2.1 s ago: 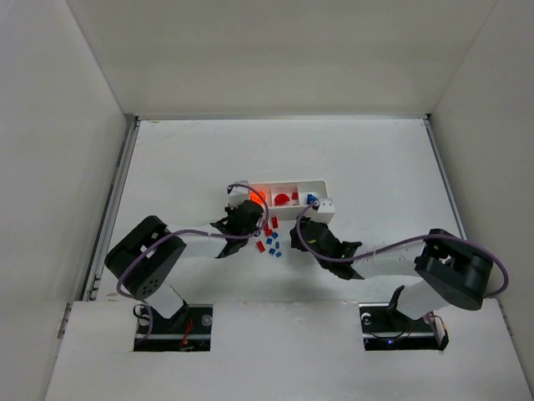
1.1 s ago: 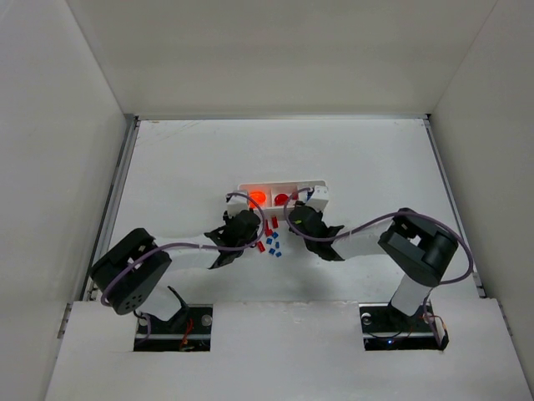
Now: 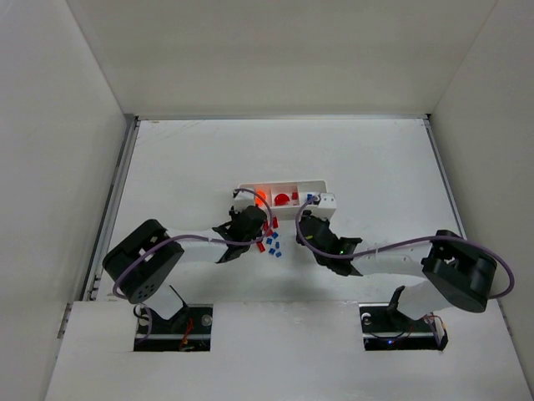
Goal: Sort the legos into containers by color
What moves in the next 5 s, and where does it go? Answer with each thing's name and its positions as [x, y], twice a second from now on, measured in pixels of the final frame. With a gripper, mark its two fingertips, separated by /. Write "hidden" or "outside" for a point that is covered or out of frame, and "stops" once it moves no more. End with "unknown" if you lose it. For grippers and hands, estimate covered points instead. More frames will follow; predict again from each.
robot's left gripper: [248, 222]/[256, 222] [249, 223]/[254, 223] [252, 219]/[257, 219] [289, 193]/[294, 193] [306, 185]/[318, 187] [262, 208]/[272, 208] [244, 240]/[256, 240] [251, 244]/[263, 243] [254, 244]/[264, 243] [254, 239]/[260, 239] [249, 240]/[255, 239]
robot's right gripper: [298, 224]/[303, 224] [312, 206]/[317, 206] [314, 189]/[323, 190] [336, 181]/[344, 182] [348, 191]/[355, 193] [332, 199]/[335, 200] [291, 240]/[296, 239] [283, 263]/[291, 260] [281, 263]/[288, 260] [273, 256]/[280, 254] [279, 252]/[282, 251]

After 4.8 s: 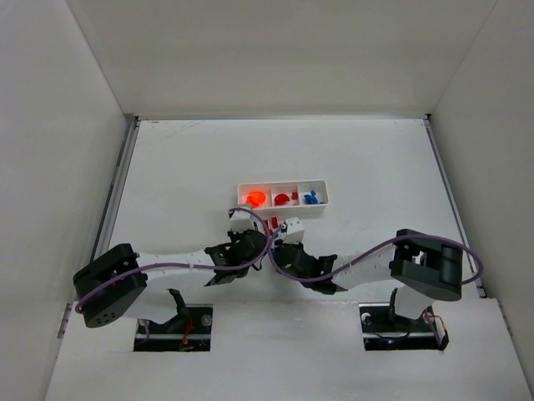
robot's left gripper: [253, 238]/[259, 238] [248, 239]/[254, 238] [260, 210]/[267, 209] [277, 193]/[287, 192] [248, 206]/[260, 204] [224, 226]/[234, 224] [228, 221]/[240, 219] [232, 216]/[240, 215] [238, 224]/[244, 224] [241, 222]/[246, 222] [253, 213]/[258, 212]
robot's right gripper: [274, 255]/[278, 253] [281, 249]/[284, 248] [302, 216]/[306, 216] [317, 198]/[320, 198] [311, 195]/[321, 196] [300, 206]/[308, 205] [289, 224]/[298, 223] [288, 225]/[297, 224] [280, 240]/[291, 237] [274, 245]/[281, 243] [281, 238]/[283, 238]

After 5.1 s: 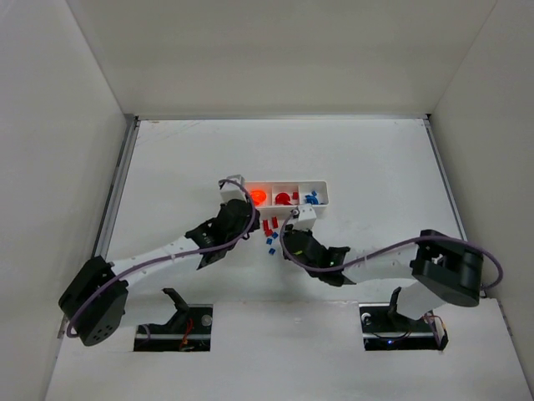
robot's left gripper: [253, 212]/[258, 212] [275, 190]/[280, 190] [270, 197]/[282, 196] [252, 229]/[264, 230] [255, 230]/[266, 230] [259, 224]/[268, 224] [262, 221]/[267, 221] [250, 226]/[255, 226] [242, 225]/[247, 224] [245, 218]/[249, 217] [273, 191]/[277, 191]
robot's right gripper: [281, 238]/[283, 238] [307, 205]/[309, 205] [312, 192]/[314, 192] [308, 190]/[317, 190] [297, 234]/[303, 233] [284, 255]/[290, 254] [274, 259]/[284, 257] [270, 255]/[282, 251] [269, 246]/[276, 244] [278, 245]/[282, 244] [309, 210]/[312, 210]

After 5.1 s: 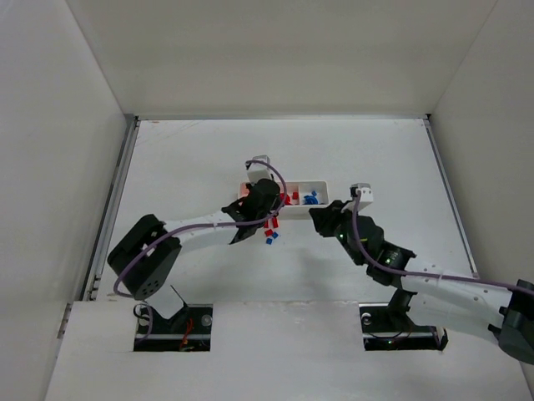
long red lego: [265, 223] [265, 223] hidden hidden hidden hidden hidden hidden [286, 199] stops
robot's left gripper: [274, 191]/[278, 190] [277, 192]/[284, 191] [265, 206]/[273, 206] [258, 225]/[268, 226] [261, 221]/[269, 221] [263, 219]/[268, 220] [260, 209]/[266, 209] [280, 194]/[285, 194] [267, 194]/[277, 193] [243, 213]/[252, 211] [239, 224]/[248, 223]
robot's right gripper: [311, 208]/[315, 209] [320, 196]/[323, 197] [313, 193]/[322, 194] [300, 208]/[308, 207] [297, 217]/[304, 216] [293, 222]/[301, 221] [279, 243]/[287, 241] [280, 249]/[292, 247] [270, 249]/[283, 246] [263, 244]/[272, 242] [264, 238]/[268, 237]

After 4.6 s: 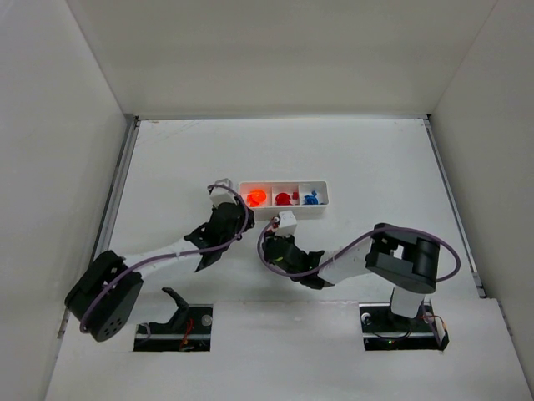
robot's left gripper: [243, 213]/[252, 211] [239, 224]/[248, 223] [242, 230]/[251, 229] [243, 230]/[252, 229] [244, 232]/[255, 231] [254, 224]/[266, 224] [269, 216]/[282, 217] [272, 215]/[281, 216] [270, 218]/[279, 218] [272, 220]/[279, 220] [279, 218]/[284, 218]
robot's right gripper: [263, 244]/[272, 242] [264, 238]/[268, 237] [272, 249]/[278, 248] [271, 235]/[282, 233] [276, 237]/[280, 236] [298, 222]/[302, 221] [317, 190]/[321, 191] [313, 192]/[324, 193] stops

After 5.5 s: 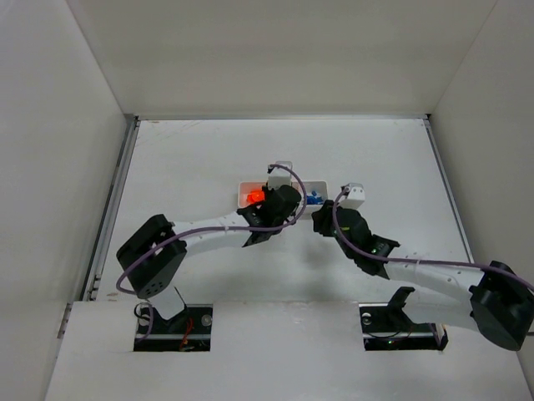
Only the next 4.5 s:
small blue lego: hidden [265, 236] hidden hidden hidden hidden hidden [305, 198] [303, 194] [303, 194]
robot's left gripper: [282, 197]/[288, 197] [278, 193]/[291, 194] [244, 201]/[256, 199] [222, 210]/[233, 206] [223, 212]/[235, 209] [234, 220]/[247, 218] [255, 230]/[272, 231] [262, 230]/[279, 231] [265, 228]/[276, 229] [272, 224]/[280, 224]
robot's right gripper: [313, 213]/[323, 214] [302, 227]/[312, 227] [268, 250]/[282, 246] [259, 244]/[272, 241] [258, 236]/[265, 235] [271, 242]/[274, 241] [304, 202]/[307, 202] [309, 191]/[319, 192] [309, 192]/[320, 192] [333, 204]/[343, 207]

